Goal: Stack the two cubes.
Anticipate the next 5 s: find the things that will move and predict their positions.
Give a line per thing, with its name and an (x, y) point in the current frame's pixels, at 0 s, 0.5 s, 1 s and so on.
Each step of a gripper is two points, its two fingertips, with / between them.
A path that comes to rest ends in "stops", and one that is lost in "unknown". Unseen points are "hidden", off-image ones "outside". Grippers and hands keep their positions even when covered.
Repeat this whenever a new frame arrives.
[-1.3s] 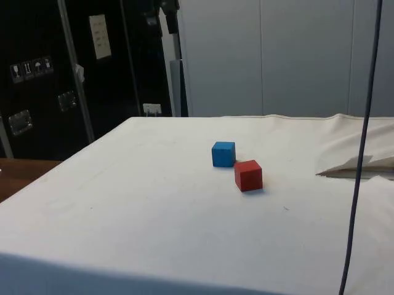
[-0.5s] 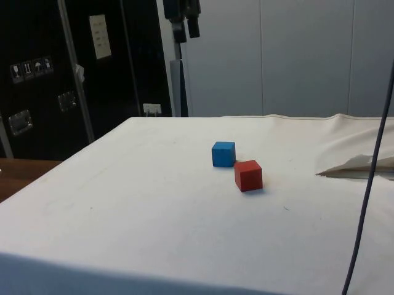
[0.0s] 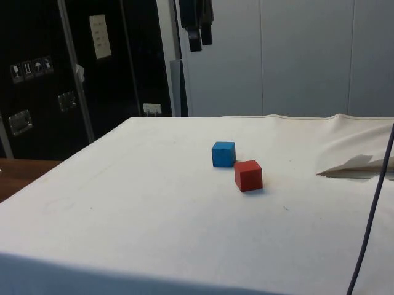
red cube: (248, 176) (248, 176) (248, 176) (248, 176) (248, 176) (248, 176) (248, 176) (248, 175) (248, 175) (247, 172) (244, 166)
black robot gripper: (196, 50)/(207, 44) (206, 66)/(216, 58) (216, 82)/(224, 73) (225, 98)/(232, 88) (233, 114)/(236, 102) (238, 133)/(239, 119) (244, 152)/(244, 137) (248, 165)/(247, 150) (252, 176)/(249, 162) (253, 181)/(249, 167) (250, 174)/(247, 160)

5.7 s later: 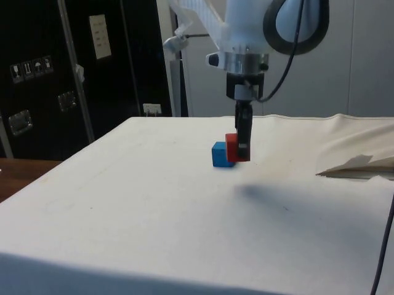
red cube: (238, 147) (231, 132) (221, 120) (218, 115) (217, 115) (218, 115) (221, 118) (222, 122) (223, 126) (224, 130) (224, 133)
black robot gripper: (243, 156)/(242, 143) (236, 140)/(236, 128) (224, 127)/(227, 116) (220, 122)/(224, 112) (220, 121)/(223, 111) (220, 122)/(224, 112) (222, 125)/(227, 115) (224, 129)/(228, 119) (224, 134)/(228, 123) (225, 138)/(229, 127) (226, 141)/(230, 130)

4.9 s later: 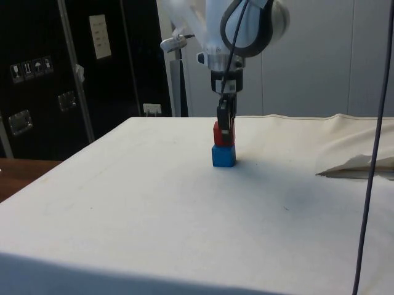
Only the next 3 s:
black robot gripper: (226, 141)/(230, 130) (225, 141)/(229, 131) (223, 141)/(228, 130) (223, 142)/(228, 132) (223, 142)/(229, 128) (221, 134)/(228, 121) (218, 123)/(226, 110)

